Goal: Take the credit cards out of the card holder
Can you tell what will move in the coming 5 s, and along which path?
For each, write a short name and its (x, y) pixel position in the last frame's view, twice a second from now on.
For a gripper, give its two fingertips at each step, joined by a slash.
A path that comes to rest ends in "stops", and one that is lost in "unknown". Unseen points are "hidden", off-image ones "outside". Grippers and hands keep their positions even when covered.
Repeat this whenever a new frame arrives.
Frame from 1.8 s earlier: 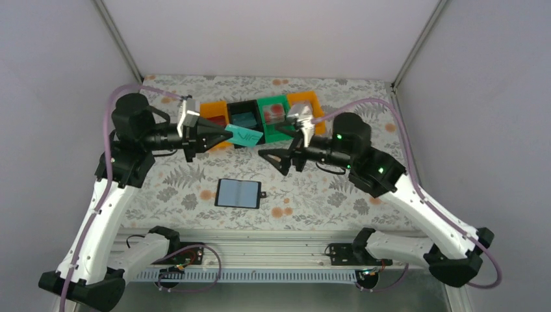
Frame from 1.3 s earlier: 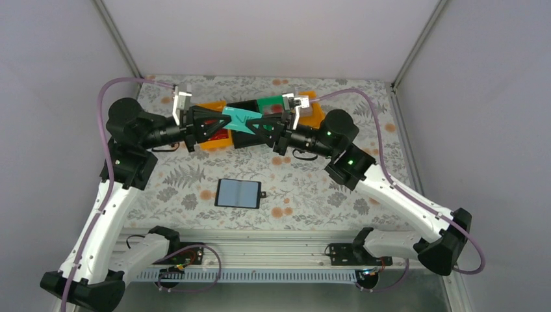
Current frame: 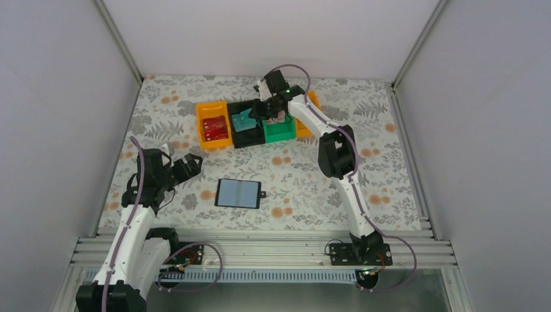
black card holder with blue sleeves: (238, 194) (238, 194) (238, 194) (238, 194) (238, 194) (238, 194) (234, 192) (230, 189) (227, 189) (224, 188) (224, 171)
robot's left gripper: (180, 170)/(201, 159) (179, 170)/(200, 159) (179, 170)/(200, 159) (181, 169)/(202, 158) (198, 185)/(216, 175) (211, 193)/(228, 184) (219, 194)/(228, 189) (223, 189)/(224, 188) (221, 190)/(222, 190) (220, 192)/(221, 191) (222, 181)/(223, 180)
robot's right gripper: (250, 116)/(250, 116) (243, 118)/(244, 119) (238, 109)/(248, 111) (241, 90)/(258, 91) (236, 165)/(253, 160) (246, 198)/(261, 196) (242, 191)/(251, 190) (239, 175)/(246, 174) (236, 186)/(245, 186) (230, 187)/(236, 187) (223, 175)/(226, 175)

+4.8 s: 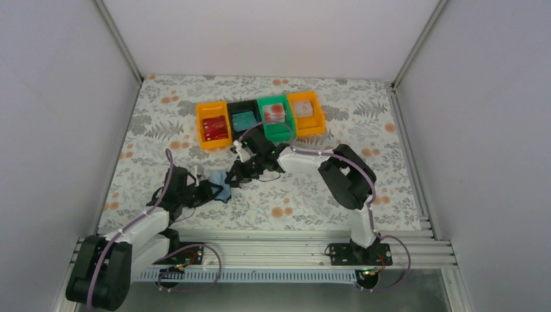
black card holder with blue sleeves: (220, 186) (231, 140) (229, 112) (229, 109) (232, 111) (232, 121) (225, 119) (221, 115) (227, 115) (232, 116) (232, 121)
robot's left gripper: (220, 188)/(222, 188) (227, 142)/(228, 143) (217, 114)/(218, 117) (217, 107)/(217, 110) (219, 112)/(219, 116) (220, 123)/(220, 126) (220, 117)/(221, 120) (221, 114)/(221, 117) (220, 112)/(221, 115) (223, 113)/(225, 135) (225, 121)/(225, 124)
robot's right gripper: (225, 182)/(226, 182) (231, 143)/(238, 133) (269, 116)/(276, 100) (250, 132)/(252, 105) (257, 127)/(258, 112) (259, 125)/(259, 112) (229, 137)/(229, 116) (217, 114)/(221, 102) (227, 108)/(228, 106) (239, 115)/(240, 113) (240, 127)/(242, 117)

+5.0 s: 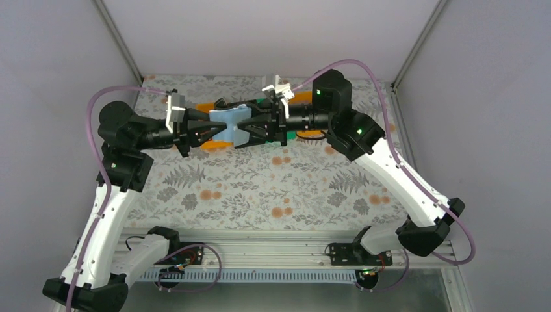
black card holder with blue sleeves: (232, 122) (236, 115) (236, 113) (236, 116) (237, 123) (248, 158) (266, 188) stops
robot's left gripper: (225, 120)/(225, 123) (222, 114)/(223, 117) (222, 112)/(223, 115) (225, 121)/(227, 129) (219, 111)/(223, 121) (185, 131)/(202, 131) (169, 141)/(195, 137) (140, 153)/(167, 142) (148, 154)/(176, 150) (163, 135)/(191, 136) (163, 134)/(191, 134)
robot's right gripper: (239, 125)/(240, 117) (250, 129)/(256, 110) (244, 127)/(247, 115) (239, 117)/(239, 116) (238, 122)/(238, 121) (261, 183)/(261, 183) (292, 157)/(311, 166) (365, 138)/(387, 153) (356, 137)/(380, 145) (340, 135)/(365, 135) (339, 134)/(364, 133)

